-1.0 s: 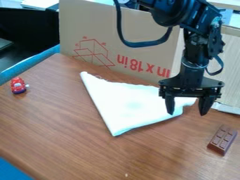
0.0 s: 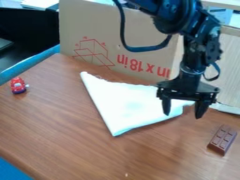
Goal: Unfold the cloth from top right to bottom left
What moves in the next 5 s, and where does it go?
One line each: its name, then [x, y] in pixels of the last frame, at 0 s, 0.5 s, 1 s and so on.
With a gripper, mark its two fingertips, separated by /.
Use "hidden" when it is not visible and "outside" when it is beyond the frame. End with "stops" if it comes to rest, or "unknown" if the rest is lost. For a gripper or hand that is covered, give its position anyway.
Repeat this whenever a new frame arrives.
black robot gripper: [167, 115]/[197, 119] [175, 101]/[204, 105] [179, 101]/[206, 106] [182, 102]/[208, 107] [184, 101]/[210, 106] [184, 101]/[205, 107] [185, 101]/[198, 104] [182, 106]/[190, 107] [174, 97]/[181, 95] [147, 87]/[152, 86] [114, 80]/[119, 77]

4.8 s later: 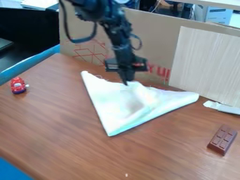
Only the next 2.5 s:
white cloth: [129, 101] [128, 100] [124, 98] [115, 95] [102, 91] [88, 88]
black robot gripper: [126, 85]/[130, 82] [96, 73]/[101, 70] [74, 62]/[79, 59] [55, 49]/[60, 47] [37, 41]/[43, 39] [20, 34]/[26, 32]

